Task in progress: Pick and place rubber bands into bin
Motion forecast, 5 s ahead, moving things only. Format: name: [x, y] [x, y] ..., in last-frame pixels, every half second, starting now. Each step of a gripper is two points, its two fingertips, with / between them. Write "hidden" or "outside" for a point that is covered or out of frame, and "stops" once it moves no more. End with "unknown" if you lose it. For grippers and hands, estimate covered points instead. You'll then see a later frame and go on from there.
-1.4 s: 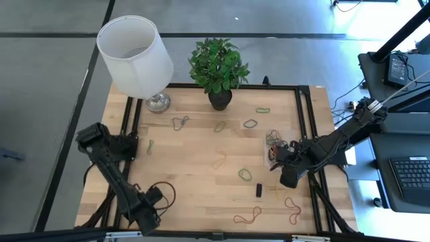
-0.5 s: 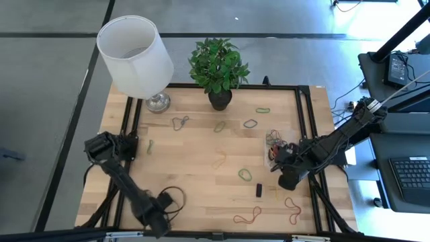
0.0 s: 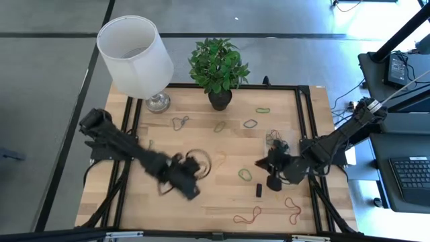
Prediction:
yellow rubber band: hidden hidden hidden hidden hidden [228, 134] hidden [272, 154] stops
robot's left gripper: [196, 178]/[196, 178] [218, 156]/[218, 156] [227, 142]/[227, 142] [227, 138]/[227, 138] [228, 132]/[228, 133] [219, 124]/[218, 130] [212, 127]/[211, 132] [211, 126]/[210, 129] [192, 122]/[192, 122] [182, 127]/[182, 127] [182, 131]/[182, 131]
robot's right gripper: [256, 165]/[256, 163] [230, 156]/[233, 143] [216, 148]/[220, 136] [215, 136]/[216, 135] [216, 136]/[216, 135] [231, 126]/[231, 126] [264, 134]/[264, 134] [262, 135]/[262, 135] [254, 134]/[254, 134] [248, 133]/[249, 131] [257, 156]/[258, 148]

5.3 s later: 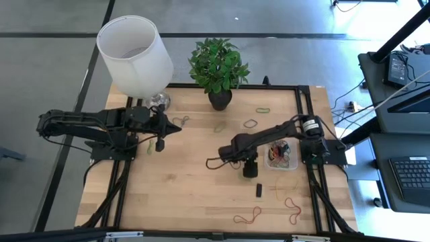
robot's left gripper: [182, 130]/[182, 130] [182, 130]/[182, 130] [182, 130]/[182, 130] [182, 130]/[182, 130] [182, 130]/[182, 130] [183, 136]/[183, 136] [182, 139]/[182, 139] [182, 139]/[182, 139] [178, 135]/[178, 135] [160, 141]/[161, 143] [148, 141]/[152, 146]
robot's right gripper: [254, 165]/[253, 156] [254, 162]/[254, 161] [235, 151]/[235, 151] [250, 136]/[250, 135] [285, 136]/[285, 136] [283, 148]/[283, 148] [282, 150]/[285, 146] [284, 152]/[288, 148] [280, 151]/[285, 147] [277, 148]/[281, 145] [276, 146]/[280, 144]

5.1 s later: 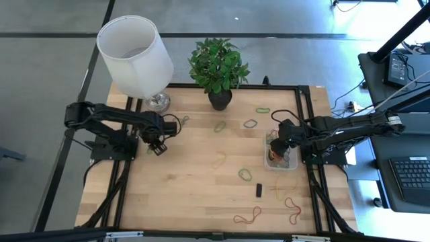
green rubber band: [150, 147] hidden hidden [209, 128] [214, 128] [219, 129] [225, 130] [236, 131] hidden hidden hidden
robot's left gripper: [147, 142]/[151, 146] [145, 151]/[148, 154] [171, 145]/[171, 145] [206, 132]/[206, 133] [222, 132]/[222, 132] [222, 134]/[222, 134] [222, 132]/[222, 133] [216, 130]/[216, 134] [206, 129]/[206, 133] stops
robot's right gripper: [276, 146]/[280, 144] [275, 146]/[280, 144] [268, 144]/[272, 142] [250, 139]/[252, 135] [229, 135]/[230, 129] [219, 133]/[220, 127] [220, 130]/[220, 130] [233, 129]/[233, 128] [272, 144]/[272, 144] [273, 155]/[273, 155] [271, 158]/[273, 156]

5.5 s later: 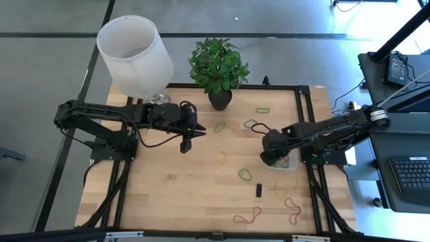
red rubber band: [293, 210] [293, 210] [293, 210] [293, 210] hidden hidden hidden [293, 210] hidden hidden [273, 149]
robot's left gripper: [206, 130]/[206, 134] [206, 130]/[206, 134] [206, 130]/[206, 134] [202, 130]/[202, 134] [189, 128]/[189, 132] [189, 127]/[189, 131] [190, 124]/[190, 129] stops
robot's right gripper: [271, 158]/[275, 155] [270, 157]/[275, 154] [275, 160]/[279, 158] [286, 162]/[286, 162] [297, 199]/[297, 199] [293, 204]/[296, 202] [290, 200]/[295, 197] [290, 201]/[291, 201] [283, 196]/[283, 196] [277, 164]/[277, 164] [276, 146]/[276, 146]

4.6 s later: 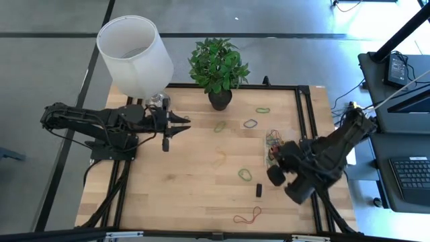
robot's left gripper: [191, 122]/[191, 126] [191, 122]/[191, 126] [191, 122]/[191, 126] [191, 121]/[191, 126] [191, 122]/[191, 126] [191, 120]/[191, 124] [198, 124]/[199, 127] [205, 123]/[205, 123] [188, 108]/[190, 112] [185, 113]/[189, 117] [180, 122]/[183, 124]
robot's right gripper: [275, 158]/[275, 158] [279, 145]/[279, 145] [293, 155]/[293, 155] [286, 161]/[286, 160] [285, 162]/[289, 158] [285, 164]/[290, 160] [282, 162]/[285, 158] [279, 151]/[280, 147] [275, 136]/[276, 133] stops

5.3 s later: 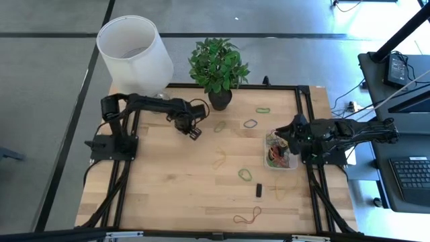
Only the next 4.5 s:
gray rubber band: hidden hidden [238, 129] [249, 132] [253, 133] [258, 134] [267, 136] [275, 138] stops
robot's left gripper: [185, 131]/[185, 132] [215, 132]/[215, 132] [237, 133]/[237, 133] [248, 137]/[248, 137] [252, 137]/[252, 137] [251, 136]/[251, 137] [247, 128]/[248, 132] [224, 128]/[224, 129] [200, 128]/[200, 128] [186, 128]/[186, 128]
robot's right gripper: [275, 134]/[276, 131] [274, 134]/[275, 130] [263, 134]/[264, 124] [252, 139]/[253, 127] [251, 138]/[252, 133] [252, 136]/[252, 136] [271, 129]/[271, 129] [283, 140]/[283, 140] [276, 144]/[281, 142] [273, 139]/[278, 137]

